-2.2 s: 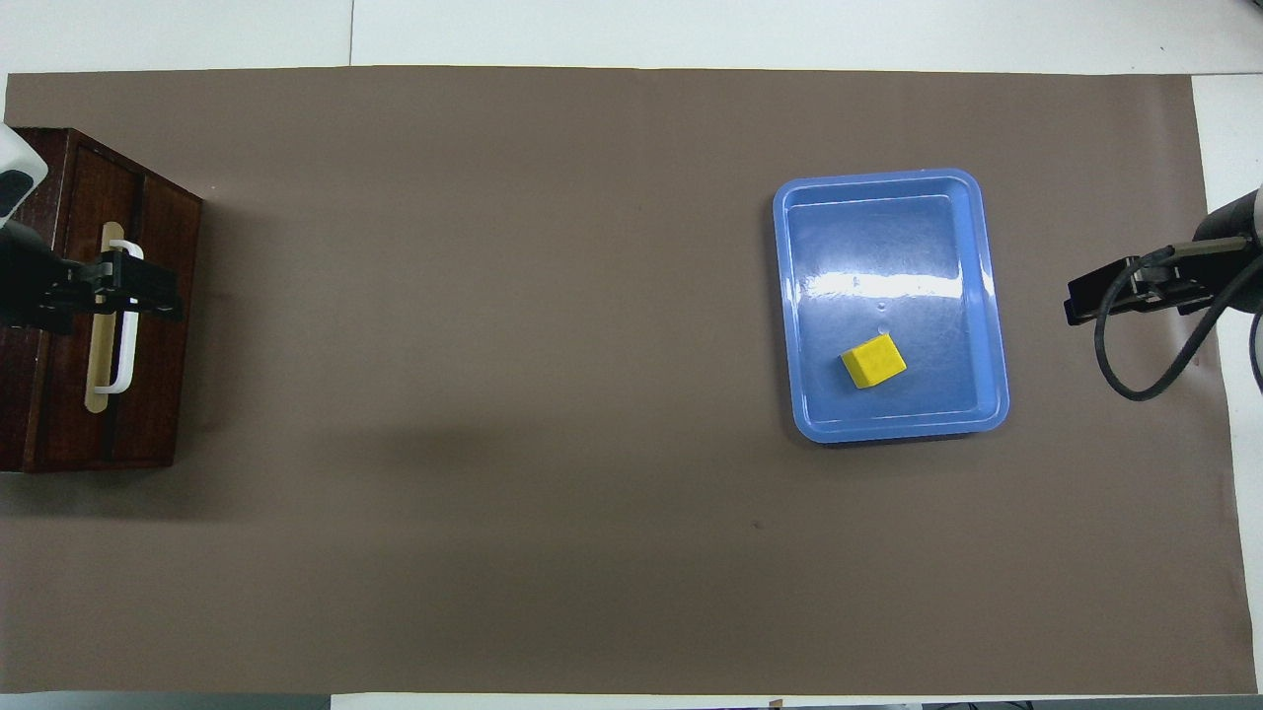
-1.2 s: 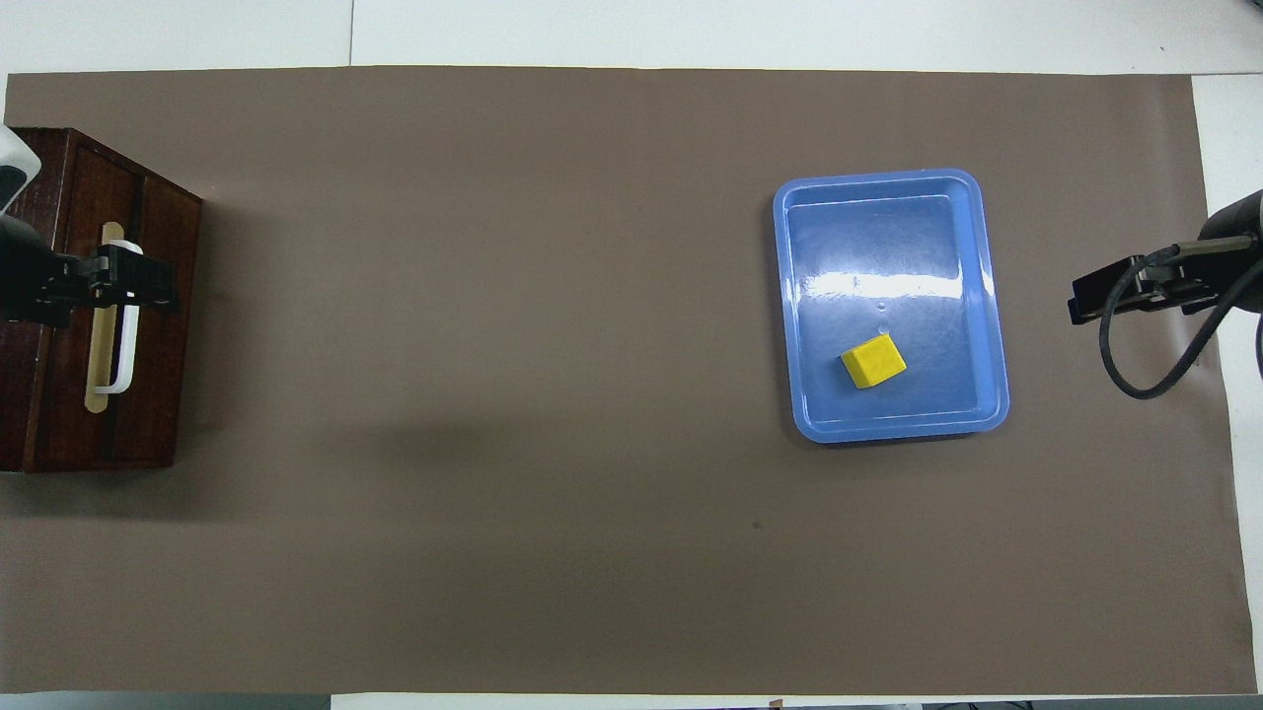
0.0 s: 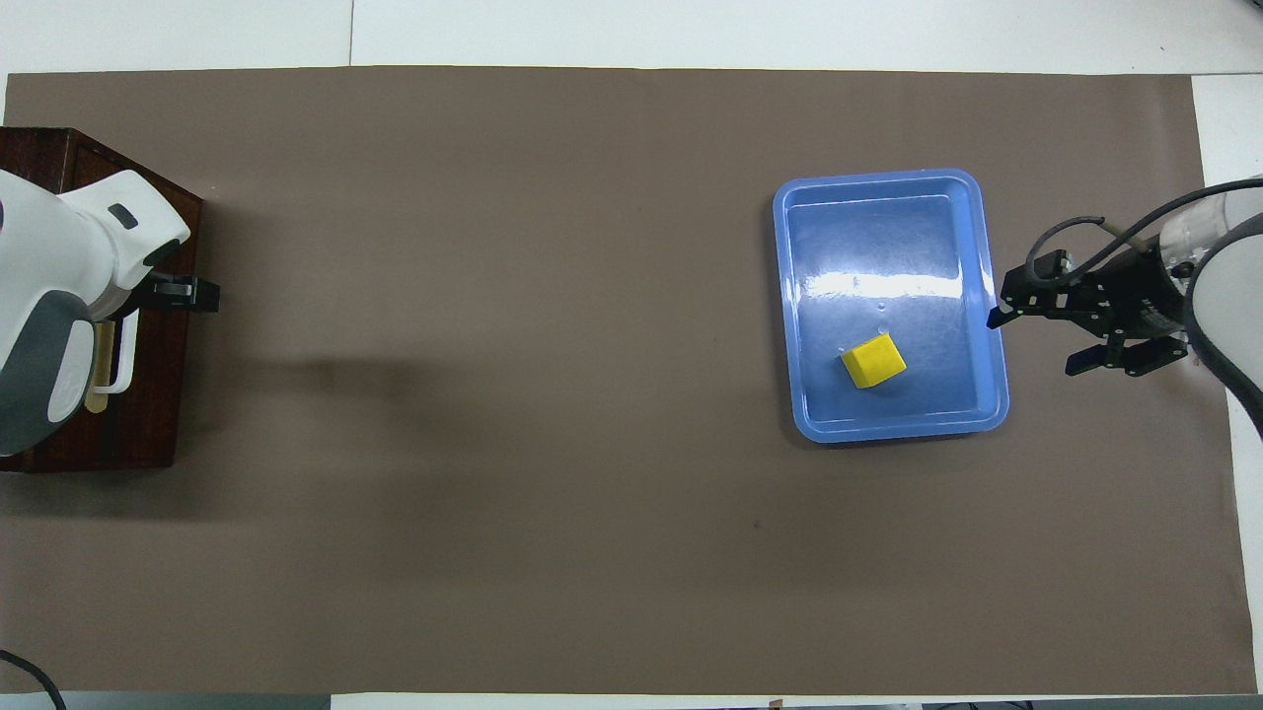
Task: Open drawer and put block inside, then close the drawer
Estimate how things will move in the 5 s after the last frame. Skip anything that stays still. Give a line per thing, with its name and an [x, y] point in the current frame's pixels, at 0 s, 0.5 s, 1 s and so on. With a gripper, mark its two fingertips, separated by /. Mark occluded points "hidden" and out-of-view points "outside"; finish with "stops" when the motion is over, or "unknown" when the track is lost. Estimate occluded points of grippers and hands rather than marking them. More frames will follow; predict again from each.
yellow block: [872, 361] [872, 361] [872, 361] [870, 365] [868, 369] [868, 369] [866, 366] [865, 360] [836, 323] [754, 258] [598, 257]
wooden drawer with white handle: [91, 312] [93, 312] [126, 312] [156, 312] stops
robot's left gripper: [198, 291]/[107, 284] [225, 293]/[140, 285] [318, 279]/[236, 279] [370, 289]/[290, 290] [340, 269]/[252, 282] [356, 264]/[276, 304] [382, 256]/[333, 327] [375, 238]/[347, 318] [368, 235]/[348, 317] [372, 234]/[355, 315] [404, 247]/[400, 329]
robot's right gripper: [1011, 376]/[952, 323] [953, 392]/[915, 328] [939, 381]/[903, 319] [917, 403]/[881, 343] [912, 379]/[881, 315] [894, 385]/[860, 322] [890, 388]/[856, 327] [875, 380]/[855, 344] [883, 345]/[865, 306] [757, 276]/[747, 230] [598, 281]/[593, 232]

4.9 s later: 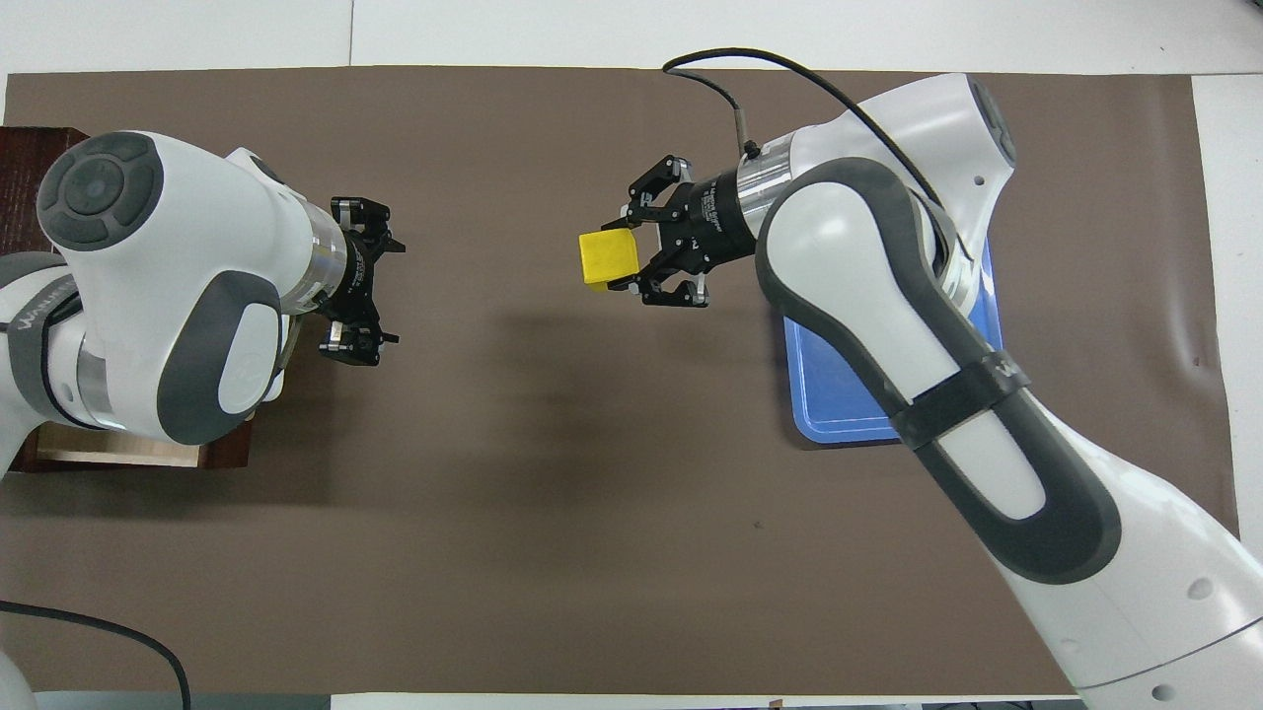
yellow block: [608, 256] [561, 258] [558, 258] [558, 258] [556, 258] [549, 257] [474, 243] [279, 219] [164, 279] [165, 311] [174, 325]
robot's left gripper: [395, 246]/[389, 328] [457, 248]/[460, 330] [522, 230]/[531, 313] [540, 219]/[557, 302] [548, 233]/[559, 286] [548, 236]/[558, 285] [472, 217]/[479, 268] [187, 189]/[196, 244] [142, 260]/[143, 309] [176, 292]/[173, 344] [202, 237]/[197, 322]
robot's right gripper: [619, 282]/[613, 233] [561, 285]/[558, 235] [560, 284]/[557, 234] [560, 284]/[557, 234] [558, 286]/[555, 236] [563, 287]/[560, 228] [588, 285]/[587, 198] [650, 265]/[650, 179] [776, 270]/[764, 180] [891, 308]/[845, 225] [1036, 320]/[949, 277]

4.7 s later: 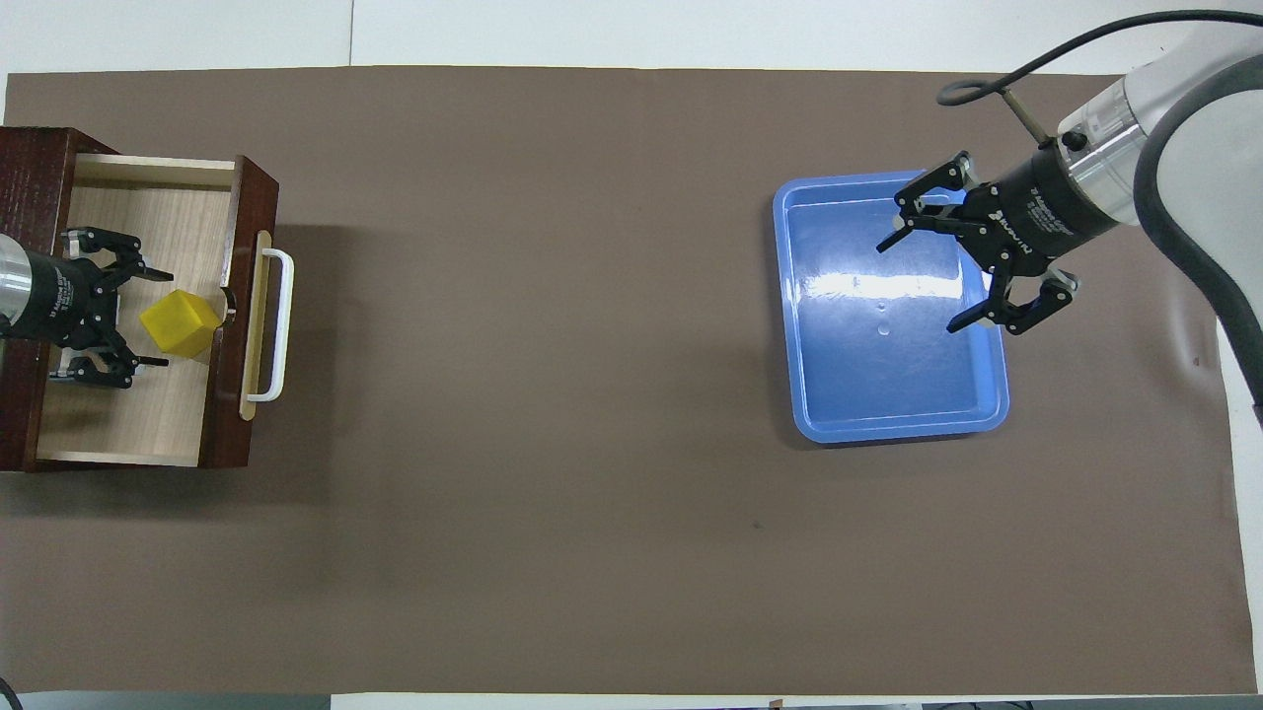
wooden drawer with white handle: [156, 312] [156, 312] [139, 311] [120, 310] [93, 312] stops
robot's left gripper: [163, 273]/[160, 350] [269, 249]/[258, 332] [243, 269]/[222, 347] [143, 257]/[128, 337] [102, 260]/[80, 340] [135, 255]/[105, 333] [153, 277]/[87, 349] [216, 322]/[120, 357] [201, 339]/[98, 358] [196, 337]/[91, 350] [189, 334]/[85, 346]
robot's right gripper: [947, 321]/[884, 248] [1088, 312]/[991, 292] [1156, 330]/[1050, 335] [1169, 319]/[1067, 327] [1160, 324]/[1060, 331] [1170, 319]/[1069, 326] [1183, 316]/[1079, 325] stops

